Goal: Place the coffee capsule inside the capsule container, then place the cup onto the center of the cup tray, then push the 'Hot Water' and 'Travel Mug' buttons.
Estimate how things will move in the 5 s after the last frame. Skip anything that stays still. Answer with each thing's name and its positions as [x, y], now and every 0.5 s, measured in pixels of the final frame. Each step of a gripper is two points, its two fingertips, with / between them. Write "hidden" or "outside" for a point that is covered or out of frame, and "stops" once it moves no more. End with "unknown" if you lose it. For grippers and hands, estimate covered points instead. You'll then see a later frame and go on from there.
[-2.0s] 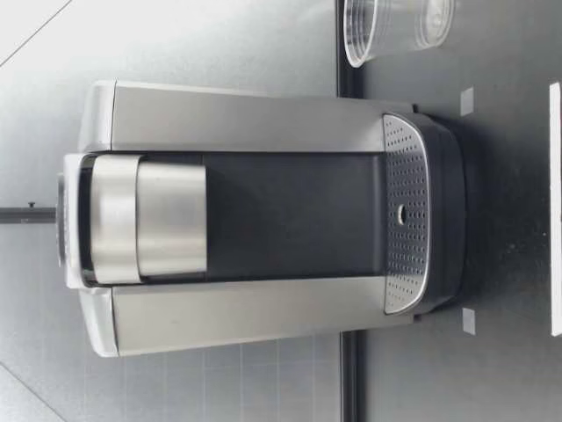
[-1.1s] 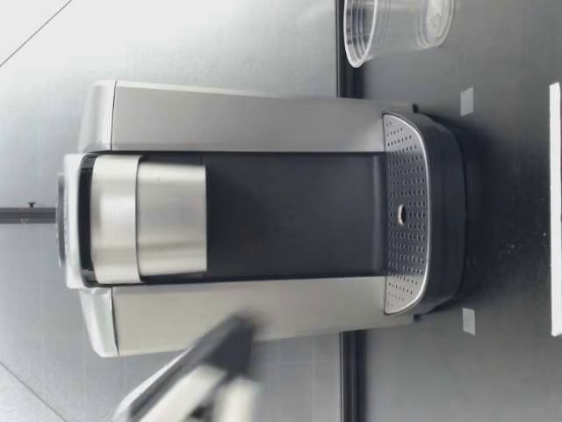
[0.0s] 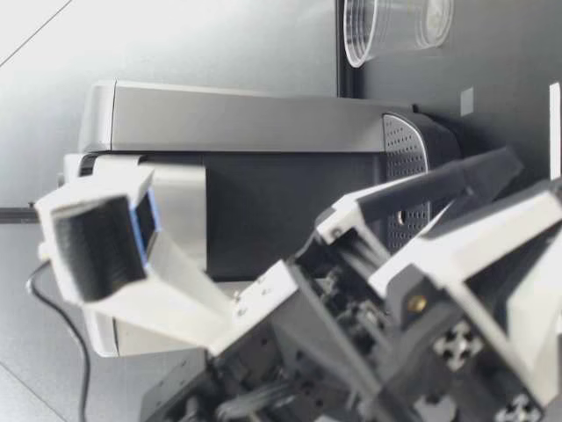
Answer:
white coffee capsule: hidden hidden hidden hidden hidden hidden [544, 95] [489, 201] [469, 269] [455, 284] [443, 284]
silver coffee machine lid: [100, 220] [100, 220] [100, 220] [100, 220] [100, 220] [100, 220] [100, 220] [100, 220] [100, 220] [87, 219] [71, 219]
left gripper: outside outside outside outside outside outside outside [176, 146]/[184, 143] [136, 216]/[143, 214] [89, 219]/[93, 217] [39, 205]/[41, 203]
right gripper: [560, 176]/[518, 158] [560, 154]/[560, 126] [560, 125]/[560, 98] [560, 97]/[560, 70] [560, 69]/[560, 42] [560, 58]/[560, 45] [551, 111]/[542, 100] [502, 218]/[456, 202] [476, 291]/[427, 269] [460, 307]/[411, 282] [448, 308]/[400, 281]

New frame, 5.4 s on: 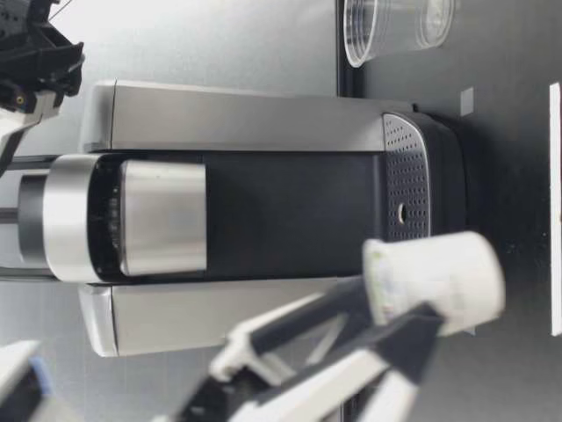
white coffee capsule: [434, 285] [209, 275] [61, 263] [15, 235] [28, 230] [60, 224] [92, 216] [98, 216] [97, 218] [97, 219] hidden
silver coffee machine lid: [58, 218] [39, 217] [21, 218] [23, 218] [23, 218] [23, 218] [23, 218] [24, 219] [27, 219] [29, 220] [47, 220]
left gripper: [0, 193]/[0, 192] [0, 186]/[0, 184] [0, 178]/[0, 176] [0, 171]/[0, 169] [0, 159]/[0, 156] [0, 158]/[0, 156] [0, 160]/[0, 158] [0, 168]/[0, 166] [0, 177]/[0, 175] [0, 186]/[0, 185] [0, 169]/[1, 167]
right gripper: [437, 309]/[391, 280] [217, 299]/[177, 270] [78, 285]/[32, 258] [29, 255]/[0, 234] [50, 240]/[6, 225] [86, 229]/[31, 221] [101, 228]/[38, 223] outside outside outside outside

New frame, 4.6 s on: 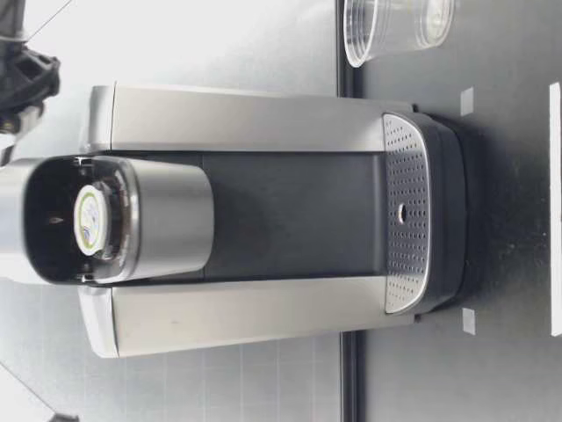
silver coffee machine lid: [29, 220] [52, 219] [75, 219] [97, 219] stops
clear plastic cup: [397, 18] [397, 18] [397, 18] [397, 18] [397, 18] [397, 18] [397, 18] [397, 18] [393, 20] [359, 53] [356, 100]
left gripper: [0, 188]/[0, 186] [0, 164]/[1, 162] [0, 140]/[2, 138] [0, 116]/[3, 114] outside outside outside outside outside outside outside

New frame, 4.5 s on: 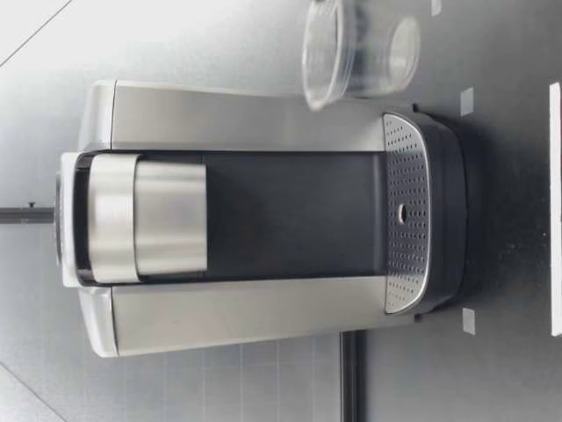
clear plastic cup: [359, 53] [356, 100] [352, 147] [349, 194] [359, 193] stops
left gripper: outside outside outside [319, 145]/[326, 138] [316, 156]/[329, 138] [293, 137]/[314, 114] [230, 100]/[248, 86] [122, 98]/[136, 96] [41, 106]/[58, 105] [43, 108]/[60, 107] [35, 105]/[53, 104]
right gripper: outside outside outside outside outside outside outside [164, 368]/[150, 362] [117, 358]/[101, 353] [112, 358]/[95, 353] [105, 360]/[88, 355]

